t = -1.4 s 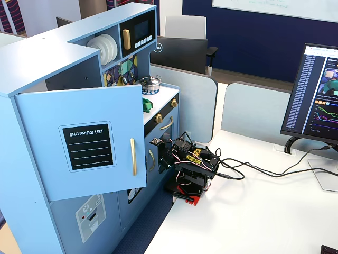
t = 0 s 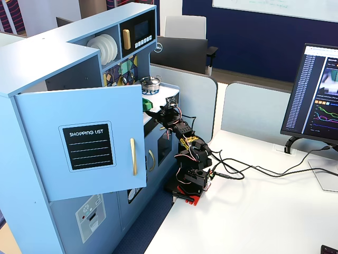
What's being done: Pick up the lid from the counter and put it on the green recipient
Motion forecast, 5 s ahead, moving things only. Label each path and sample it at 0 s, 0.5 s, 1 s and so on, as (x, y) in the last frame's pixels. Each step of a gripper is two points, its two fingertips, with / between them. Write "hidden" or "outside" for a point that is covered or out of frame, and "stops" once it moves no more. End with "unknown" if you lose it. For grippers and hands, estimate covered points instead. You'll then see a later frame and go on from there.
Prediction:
green lid: (140, 104) (140, 104) (140, 104) (139, 103) (134, 90) hidden hidden hidden hidden hidden hidden
black robot gripper: (145, 112)/(149, 112) (141, 109)/(148, 108) (138, 108)/(147, 105) (139, 105)/(143, 104) (134, 92)/(138, 91) (131, 90)/(134, 89) (127, 97)/(131, 96) (126, 100)/(130, 99) (125, 106)/(133, 105) (133, 124)/(142, 126) (144, 144)/(153, 151)

